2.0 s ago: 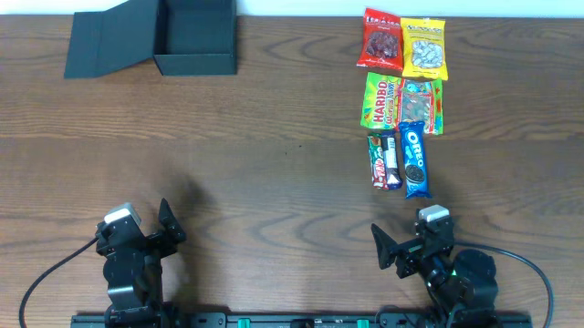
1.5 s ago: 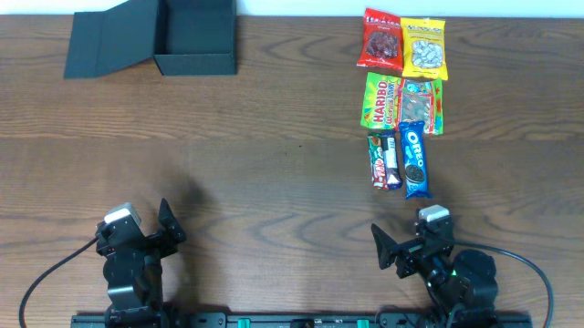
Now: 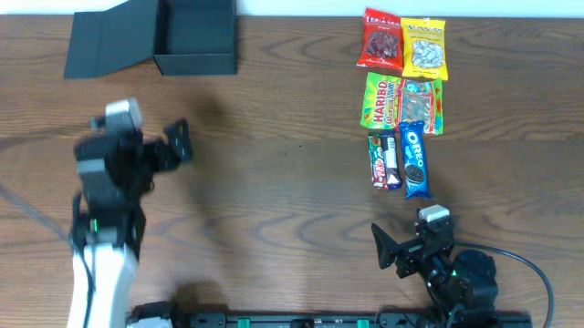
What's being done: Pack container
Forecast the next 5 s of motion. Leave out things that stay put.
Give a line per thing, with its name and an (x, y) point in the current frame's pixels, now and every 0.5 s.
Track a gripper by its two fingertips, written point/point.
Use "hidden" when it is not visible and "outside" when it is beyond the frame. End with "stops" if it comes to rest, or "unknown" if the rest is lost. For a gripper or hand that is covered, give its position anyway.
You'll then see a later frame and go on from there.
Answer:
black box with hinged lid: (157, 38) (157, 38) (158, 41) (161, 46) (162, 84) (164, 86) (184, 84) (216, 80) (260, 88) (287, 99) (290, 100)
left gripper: (182, 120)/(188, 157) (198, 52)/(201, 77) (208, 17)/(212, 51) (203, 15)/(217, 64) (212, 60)/(206, 104) (229, 29)/(233, 78) (259, 30)/(259, 76) (298, 65)/(281, 103) (345, 118)/(315, 145) (362, 146)/(334, 165) (350, 137)/(330, 155)

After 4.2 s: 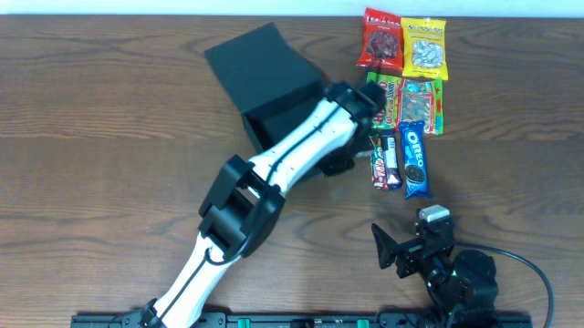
left gripper: (369, 151)/(336, 171) (357, 142)/(332, 161) (321, 110)/(308, 132) (277, 91)/(259, 109) (271, 112)/(243, 117) (261, 101)/(248, 109) (256, 81)/(248, 101) (251, 61)/(248, 92) (250, 50)/(250, 88) (255, 51)/(255, 90) (260, 50)/(260, 88)
right gripper: (373, 225)/(381, 267) (373, 225)/(381, 267) (373, 225)/(381, 267) (373, 225)/(381, 267) (373, 225)/(381, 267) (373, 225)/(381, 267) (373, 225)/(381, 267) (373, 225)/(381, 267) (383, 210)/(390, 253) (406, 174)/(413, 217) (431, 132)/(438, 174)

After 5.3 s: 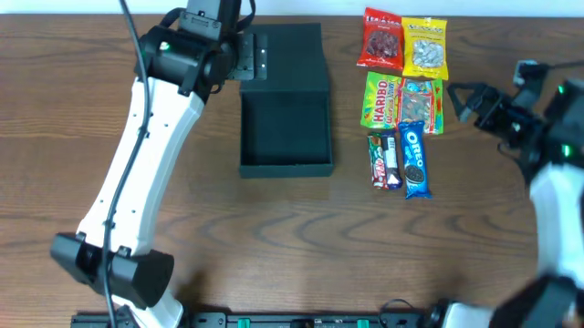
green Haribo bag: (402, 104) (402, 104) (402, 104) (402, 104) (403, 91) (396, 54) (348, 89) (300, 125) (280, 139) stops
left gripper: (263, 38)/(263, 77) (266, 34)/(266, 73) (268, 34)/(267, 73) (266, 37)/(264, 75) (249, 36)/(247, 74) (211, 27)/(213, 64) (199, 25)/(202, 63) (187, 23)/(191, 62) stops
right gripper: (450, 87)/(462, 119) (435, 77)/(433, 104) (425, 77)/(418, 101) (420, 84)/(415, 104) (423, 81)/(420, 91) (417, 42)/(415, 54) (364, 60)/(362, 79) (311, 78)/(309, 103) (289, 91)/(290, 119) (289, 108)/(293, 133) (317, 122)/(328, 142)

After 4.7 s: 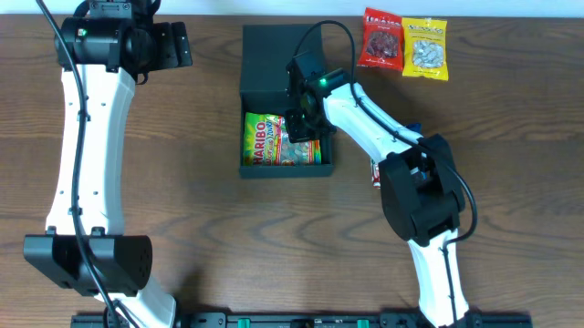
blue Oreo pack: (413, 162) (413, 162) (413, 162) (412, 163) (394, 122) (331, 100) (313, 126) (313, 132) stops
right gripper: (289, 117)/(293, 140) (336, 126)/(351, 144) (383, 135)/(409, 147) (400, 149)/(425, 155) (384, 116)/(403, 119) (321, 95)/(340, 95) (299, 108)/(326, 113) (301, 105)/(324, 111) (303, 104)/(321, 109) stops

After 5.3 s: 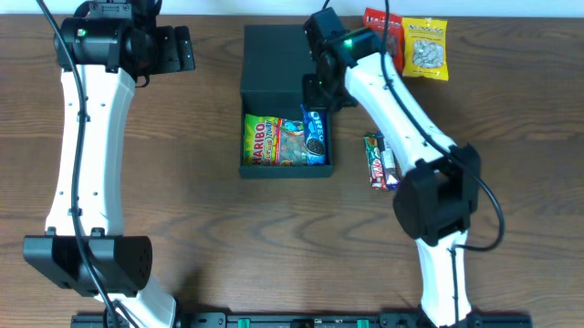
red candy bag: (381, 40) (381, 40) (381, 40) (381, 40) (381, 40) (382, 41) (373, 37) (339, 48) (277, 132) (271, 149) (272, 151)
left gripper: (187, 28)/(192, 67) (187, 28)/(192, 67) (187, 28)/(192, 67) (187, 28)/(192, 67) (187, 30)/(192, 69) (187, 33)/(192, 71) (186, 30)/(191, 69) (178, 23)/(183, 62) (153, 15)/(162, 56) stops
right gripper: (307, 102)/(324, 106) (305, 135)/(322, 137) (332, 93)/(339, 106) (371, 16)/(364, 45) (363, 18)/(357, 45) (367, 34)/(363, 55) (368, 36)/(367, 52) (344, 44)/(349, 59) (280, 124)/(291, 133) (275, 141)/(287, 154) (279, 141)/(293, 157)

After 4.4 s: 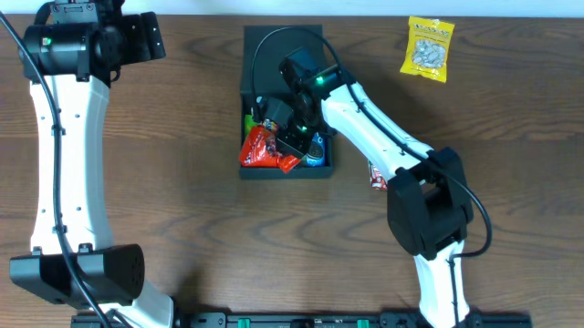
green and red KitKat bar: (374, 162) (374, 162) (374, 162) (374, 162) (374, 162) (374, 162) (373, 162) (344, 140) (308, 113) (285, 106) (273, 113)
left gripper: (153, 15)/(162, 56) (153, 15)/(162, 56) (153, 15)/(162, 56) (153, 15)/(162, 56) (153, 13)/(162, 54) (153, 12)/(162, 53) (153, 11)/(162, 52) (151, 8)/(158, 50) (148, 4)/(155, 48) (141, 0)/(147, 46) (137, 5)/(138, 56)
right gripper: (275, 141)/(286, 153) (278, 141)/(292, 156) (281, 140)/(297, 159) (281, 126)/(299, 142) (350, 123)/(369, 128) (366, 149)/(386, 147) (364, 155)/(380, 153) (336, 138)/(349, 133) (301, 116)/(312, 107) (279, 112)/(288, 100) (267, 121)/(276, 106)

